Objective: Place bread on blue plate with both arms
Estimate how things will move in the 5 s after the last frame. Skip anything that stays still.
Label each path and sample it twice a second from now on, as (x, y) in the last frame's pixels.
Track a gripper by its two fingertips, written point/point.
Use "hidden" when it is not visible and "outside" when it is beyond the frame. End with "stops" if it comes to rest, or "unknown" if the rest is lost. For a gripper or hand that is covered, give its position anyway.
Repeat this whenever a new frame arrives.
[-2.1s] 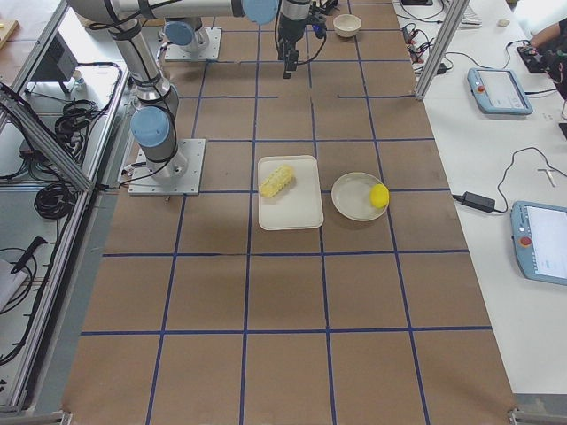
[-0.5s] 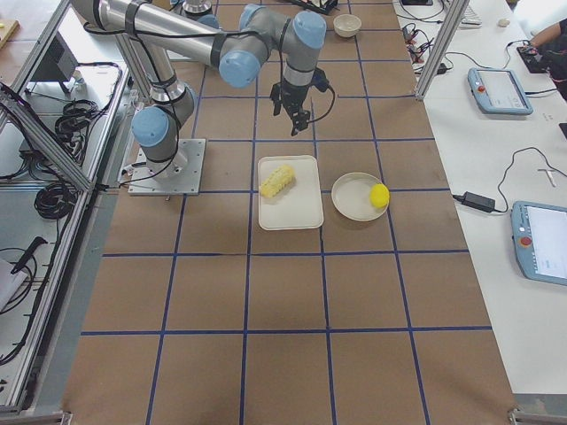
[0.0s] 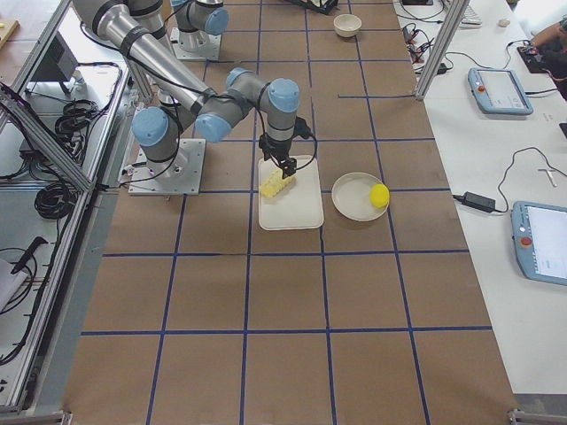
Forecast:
yellow bread loaf: (276, 181) (276, 181) (276, 181) (276, 181) (277, 179) (279, 175) (290, 132) (297, 91) (288, 64) (282, 62) (282, 62)
left gripper: (285, 177)/(267, 159) (286, 180)/(269, 163) (288, 183)/(271, 168) (289, 186)/(273, 172) (287, 180)/(276, 171) (286, 172)/(280, 167) (297, 130)/(292, 124) (305, 90)/(301, 84) (295, 65)/(292, 58) (289, 63)/(286, 57) (289, 63)/(286, 57)

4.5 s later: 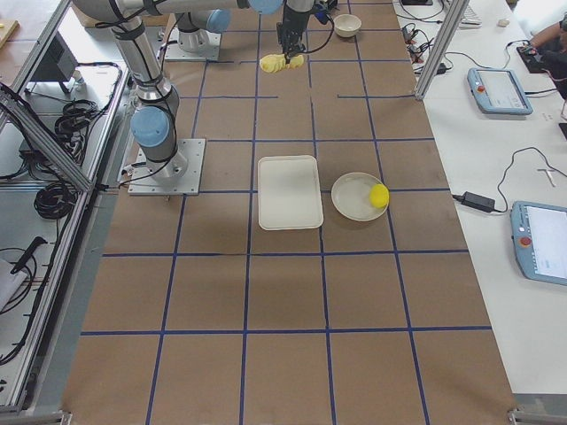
yellow bread loaf: (282, 62) (282, 62) (282, 63) (282, 63) (282, 64) (282, 66) (288, 68) (308, 77) (321, 84) (319, 87) (318, 91)
blue plate: hidden hidden hidden hidden hidden hidden (314, 73) (313, 83) (313, 90) stops
left gripper: (289, 63)/(286, 57) (289, 63)/(286, 57) (289, 64)/(286, 57) (289, 64)/(286, 58) (289, 65)/(287, 59) (289, 66)/(287, 60) (295, 69)/(292, 63) (314, 78)/(313, 72) (327, 84)/(325, 77) (326, 85)/(321, 76) (326, 86)/(318, 75)

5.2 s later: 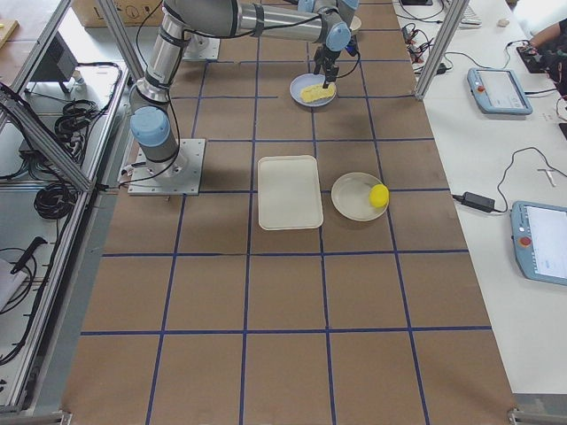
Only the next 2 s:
left gripper: (326, 87)/(316, 74) (310, 86)/(301, 71) (294, 84)/(286, 67) stops

